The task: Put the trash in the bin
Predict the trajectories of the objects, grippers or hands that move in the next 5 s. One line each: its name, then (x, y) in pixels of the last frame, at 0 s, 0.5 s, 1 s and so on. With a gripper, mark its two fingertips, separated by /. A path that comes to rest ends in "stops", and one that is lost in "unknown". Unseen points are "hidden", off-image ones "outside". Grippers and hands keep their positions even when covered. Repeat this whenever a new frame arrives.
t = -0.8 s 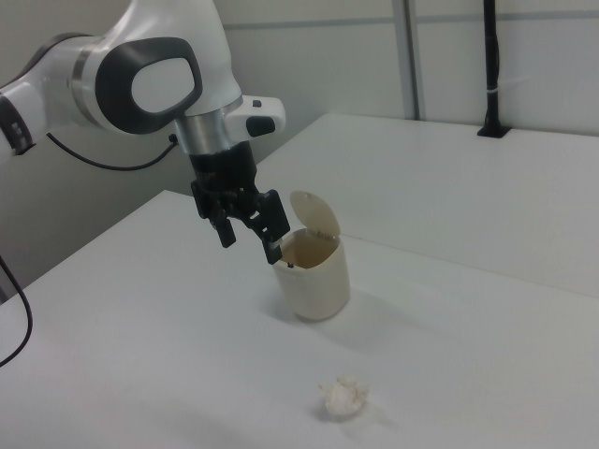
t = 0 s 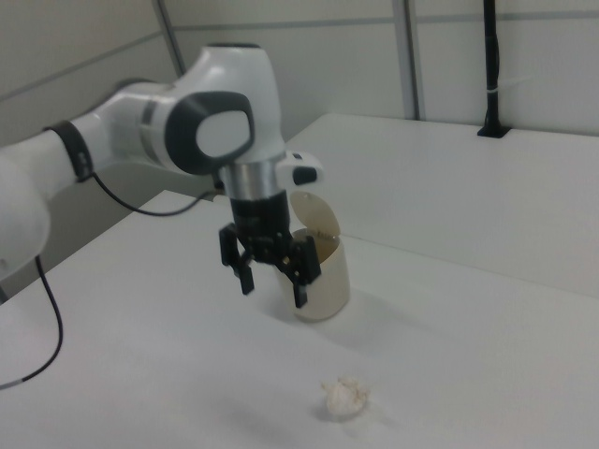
crumpled white paper ball: (344, 397) (346, 398) (348, 398) (350, 399) (332, 336) (314, 272) hidden hidden hidden hidden hidden
gripper: (300, 303)/(252, 292) (337, 354)/(290, 345) (348, 391)/(312, 386) (343, 408)/(327, 407) (338, 381)/(337, 381) (294, 284)/(293, 284) (284, 234)/(283, 234) (294, 237)/(277, 237) (309, 252)/(270, 249) (285, 252)/(239, 241) (289, 264)/(245, 247)

